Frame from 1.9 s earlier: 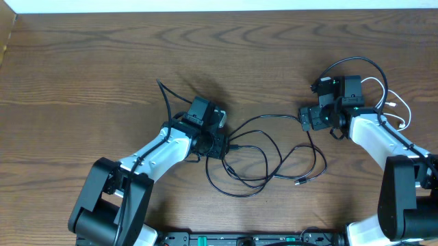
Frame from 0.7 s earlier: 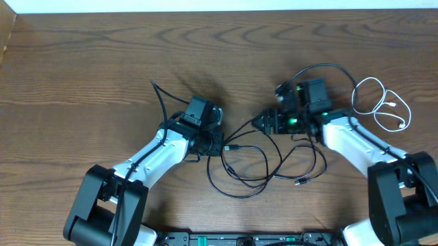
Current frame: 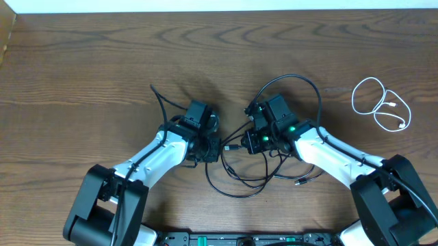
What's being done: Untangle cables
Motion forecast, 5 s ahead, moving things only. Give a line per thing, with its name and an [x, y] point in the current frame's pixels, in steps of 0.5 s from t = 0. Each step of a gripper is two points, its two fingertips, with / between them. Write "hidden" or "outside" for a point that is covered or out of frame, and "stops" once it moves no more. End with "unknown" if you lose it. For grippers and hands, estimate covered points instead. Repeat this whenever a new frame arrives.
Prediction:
black USB cable: [262, 156] [262, 156] [262, 156] [262, 156] [254, 153] [242, 147] [241, 149] stops
black USB cable: [271, 160] [271, 160] [271, 160] [271, 160] [269, 158] [264, 155] [261, 154] [257, 154] [255, 153] [253, 152] [252, 152]
robot's left gripper: [215, 153]/[216, 153] [214, 110]/[215, 110] [214, 113]/[217, 113] [214, 113]/[217, 113] [205, 111]/[209, 111] [194, 110]/[198, 110] [179, 110]/[185, 109] [172, 114]/[182, 112] stops
robot's right gripper: [241, 142]/[243, 142] [248, 137]/[271, 135] [260, 127]/[285, 127] [298, 135]/[316, 138] [300, 142]/[300, 142] [261, 112]/[261, 112] [239, 126]/[259, 123] [216, 157]/[234, 149] [203, 166]/[215, 158] [204, 169]/[213, 162] [209, 167]/[209, 167]

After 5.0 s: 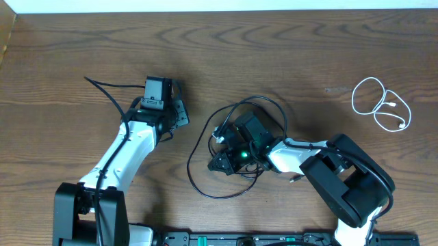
black USB cable: [238, 150] [233, 151] [228, 150] [225, 146] [223, 141] [229, 138] [238, 137] stops
black USB cable: [252, 152] [249, 144] [244, 131] [229, 111] [226, 82] [253, 56] [284, 54] [323, 67] [352, 76] [363, 93] [365, 103]
robot's left gripper: [172, 115]/[182, 112] [178, 114]/[190, 111] stops
robot's right gripper: [209, 167]/[209, 167] [208, 150]/[208, 150] [218, 123]/[218, 123] [214, 86]/[214, 86] [222, 79]/[222, 79] [282, 15]/[282, 15] [304, 7]/[304, 7] [341, 21]/[341, 21] [393, 50]/[393, 50] [423, 76]/[423, 76] [415, 100]/[415, 100]

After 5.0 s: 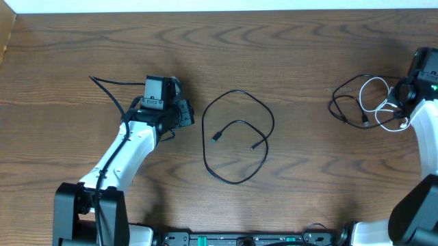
robot's left gripper: [178, 114]/[192, 111] [178, 114]/[192, 111] [178, 114]/[192, 111] [178, 114]/[192, 111] [179, 133]/[190, 131] [179, 144]/[191, 140] [178, 154]/[190, 150] [179, 153]/[190, 149] [191, 150]/[203, 148] [194, 151]/[206, 149] [196, 151]/[208, 150]
robot's right gripper: [414, 101]/[414, 101] [392, 111]/[420, 126] [355, 95]/[379, 105] [330, 98]/[351, 103] [329, 110]/[329, 110] [328, 117]/[328, 117] [341, 115]/[344, 116] [318, 112]/[321, 113] [282, 115]/[287, 116] [244, 120]/[271, 118] [243, 121]/[271, 118]

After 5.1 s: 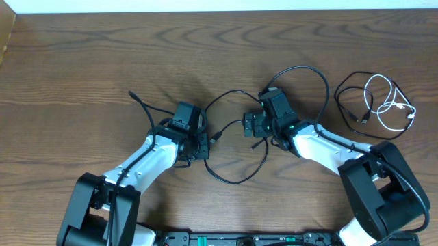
black USB cable: [237, 137] [237, 137] [236, 137] [235, 137] [234, 137] [234, 137] [233, 137] [232, 138] [229, 139] [227, 139] [225, 139]
robot's left gripper: [196, 151]/[208, 150] [195, 150]/[209, 149] [190, 150]/[216, 147] [190, 147]/[218, 145] [190, 147]/[218, 144] [195, 148]/[212, 146] [201, 147]/[202, 147] [196, 147]/[206, 146] stops
robot's right gripper: [243, 121]/[271, 119] [243, 122]/[271, 121] [239, 123]/[266, 122] [237, 122]/[263, 124] [239, 121]/[266, 124] [241, 121]/[265, 124] [256, 127]/[256, 127] [242, 123]/[261, 124] [242, 121]/[261, 122] [245, 127]/[245, 127] [243, 132]/[243, 132]

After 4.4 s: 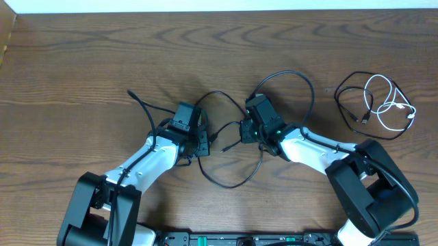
black USB cable: [227, 139] [226, 139] [224, 138] [224, 138] [229, 140] [238, 142] [240, 143] [242, 145] [239, 147] [236, 147] [230, 150]
robot's left gripper: [194, 147]/[208, 146] [194, 147]/[208, 146] [196, 144]/[210, 143] [205, 138]/[215, 137] [213, 142]/[215, 142] [226, 138]/[227, 138] [232, 141]/[232, 141] [232, 143]/[235, 143] [221, 143]/[233, 143] [205, 145]/[217, 141] [210, 157]/[220, 155]
robot's right gripper: [243, 127]/[247, 127] [244, 131]/[244, 131] [243, 134]/[243, 134] [225, 137]/[230, 137] [221, 137]/[231, 137] [239, 131]/[247, 134] [230, 132]/[239, 135] [229, 132]/[238, 135] [231, 134]/[239, 137] [240, 136]/[250, 140] [238, 149]/[250, 154]

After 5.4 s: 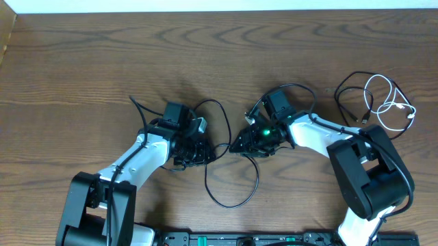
black USB cable: [224, 153] [218, 155] [216, 157] [217, 157] [218, 158] [220, 159] [220, 159] [219, 159] [217, 159] [217, 159] [224, 158]
robot's left gripper: [207, 159]/[215, 158] [202, 162]/[211, 161] [193, 155]/[203, 154] [188, 160]/[199, 158] [196, 166]/[206, 164] [197, 164]/[207, 163] [200, 164]/[209, 162] [200, 164]/[210, 162] [201, 163]/[210, 162] [203, 163]/[210, 162] [217, 156]/[223, 156]
robot's right gripper: [230, 151]/[240, 154] [227, 153]/[237, 156] [227, 153]/[238, 156] [227, 153]/[238, 156] [227, 153]/[238, 156] [227, 153]/[238, 156] [223, 152]/[233, 154] [220, 150]/[230, 151] [219, 151]/[224, 152] [215, 151]/[222, 151] [216, 148]/[226, 149]

